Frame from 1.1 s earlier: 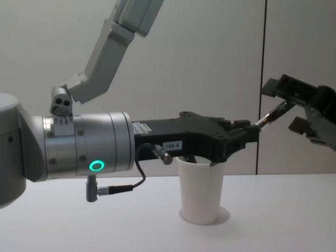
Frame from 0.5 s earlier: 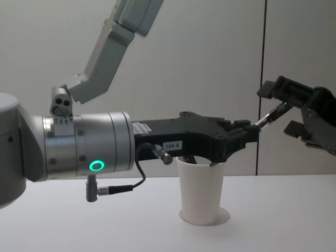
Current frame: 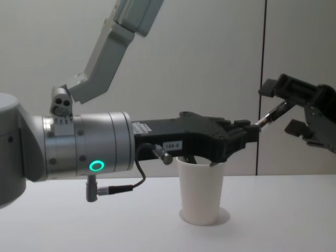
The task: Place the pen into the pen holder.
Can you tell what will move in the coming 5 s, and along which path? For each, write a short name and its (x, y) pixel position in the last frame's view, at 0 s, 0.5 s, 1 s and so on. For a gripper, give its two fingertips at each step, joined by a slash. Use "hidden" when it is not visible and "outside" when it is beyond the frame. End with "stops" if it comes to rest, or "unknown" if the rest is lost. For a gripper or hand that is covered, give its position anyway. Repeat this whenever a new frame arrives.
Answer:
black pen: (258, 127) (258, 127) (260, 125) (262, 122) (265, 120) (270, 119) (277, 113) (284, 103) (283, 94) (275, 90) (268, 86)
left gripper: (257, 134)/(249, 127) (257, 134)/(249, 127) (257, 133)/(249, 126) (258, 133)/(249, 126) (260, 133)/(248, 125) (270, 139)/(241, 123) (275, 143)/(237, 121) stops
right gripper: (262, 88)/(288, 127) (265, 90)/(286, 122) (272, 88)/(286, 111) (278, 85)/(287, 99) (285, 83)/(288, 90) (288, 83)/(292, 89) (293, 76)/(296, 81) (296, 65)/(299, 68) (292, 56)/(296, 59) (284, 55)/(287, 57) (275, 54)/(279, 55)

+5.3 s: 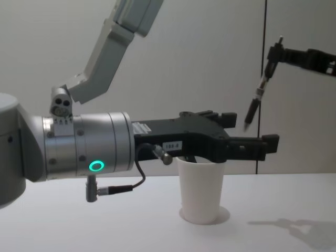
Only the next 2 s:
black pen: (263, 84) (245, 91) (233, 105) (214, 144) (206, 169)
right gripper: (270, 53)/(274, 54) (250, 61)/(254, 61) (237, 76)/(241, 75) (224, 87)/(229, 86) (215, 90)/(222, 91)

